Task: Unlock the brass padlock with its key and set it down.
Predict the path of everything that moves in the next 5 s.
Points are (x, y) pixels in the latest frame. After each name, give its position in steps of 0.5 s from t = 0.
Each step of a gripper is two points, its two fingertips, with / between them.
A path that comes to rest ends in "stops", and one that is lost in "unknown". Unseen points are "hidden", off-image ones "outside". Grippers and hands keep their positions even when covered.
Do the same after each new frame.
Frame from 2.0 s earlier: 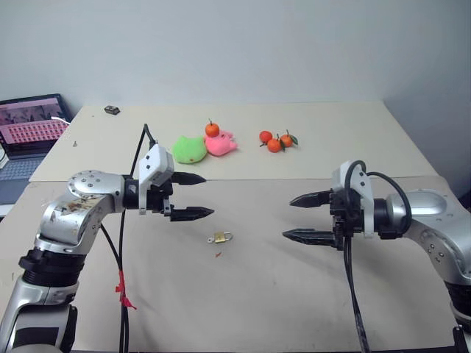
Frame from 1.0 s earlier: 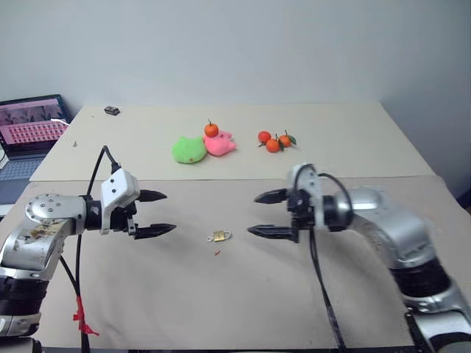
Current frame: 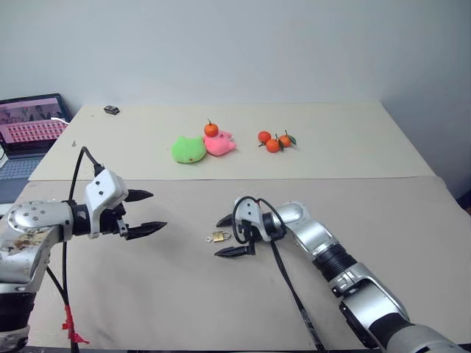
brass padlock: (222, 237) (220, 237) (221, 235) (230, 224) (241, 212) (246, 201) (246, 200) (245, 199) (245, 200) (244, 205) (244, 205)
small silver key: (210, 240) (208, 239) (209, 237) (216, 227) (227, 213) (233, 201) (232, 200) (232, 199) (231, 199) (230, 205) (230, 205)
left gripper: (154, 194)/(167, 223) (154, 193)/(168, 222) (160, 188)/(175, 214) (194, 167)/(209, 178) (213, 185)/(222, 188) (229, 197)/(234, 199) (230, 197)/(234, 197) (231, 196)/(234, 195) (231, 196)/(234, 195) (230, 199)/(233, 201) (231, 200)/(232, 202)
right gripper: (216, 225)/(214, 254) (217, 229)/(216, 247) (220, 229)/(219, 241) (228, 218)/(228, 232) (239, 205)/(238, 219) (244, 193)/(243, 208) (244, 193)/(243, 208) (244, 192)/(242, 207) (243, 192)/(242, 208) (242, 196)/(241, 213) (242, 197)/(241, 213)

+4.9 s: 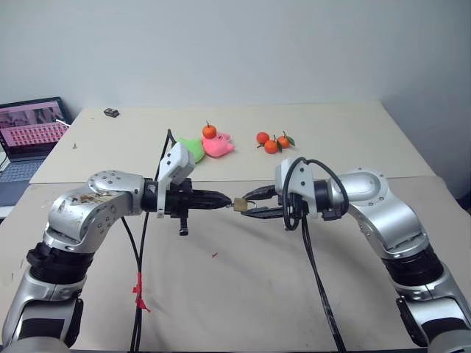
brass padlock: (244, 205) (244, 205) (245, 205) (246, 205) (246, 199) (246, 196) (246, 194) (247, 193) (241, 193) (242, 191) (248, 190)
left gripper: (230, 200)/(232, 202) (232, 199)/(233, 202) (232, 199)/(234, 202) (233, 198)/(235, 201) (235, 181)/(244, 194) (242, 190)/(248, 195) (245, 193)/(249, 195) (246, 193)/(249, 195) (239, 193)/(243, 194) (241, 190)/(244, 191) (245, 190)/(249, 191)
right gripper: (242, 197)/(241, 213) (243, 197)/(241, 213) (243, 197)/(241, 213) (243, 197)/(242, 213) (243, 190)/(242, 206) (243, 188)/(241, 204) (244, 187)/(242, 202) (245, 186)/(243, 201) (255, 177)/(250, 199) (261, 175)/(257, 194) (264, 180)/(261, 191)

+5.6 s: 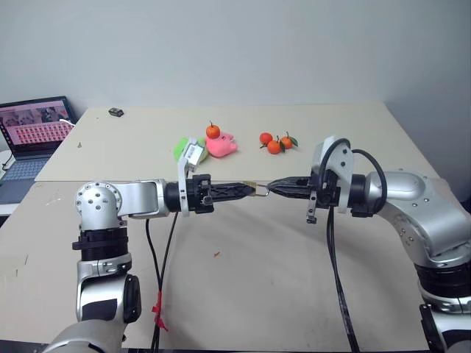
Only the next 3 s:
brass padlock: (255, 189) (253, 188) (250, 186) (245, 188) (236, 206) (244, 222) (251, 240)
left gripper: (251, 189)/(255, 190) (250, 187)/(254, 187) (248, 185)/(252, 185) (243, 187)/(247, 187) (236, 203)/(239, 204) (243, 218)/(247, 219) (250, 238)/(254, 238)
right gripper: (267, 185)/(266, 188) (266, 187)/(265, 190) (264, 190)/(264, 192) (266, 196)/(265, 199) (280, 193)/(276, 205) (274, 191)/(266, 226) (276, 189)/(265, 224)

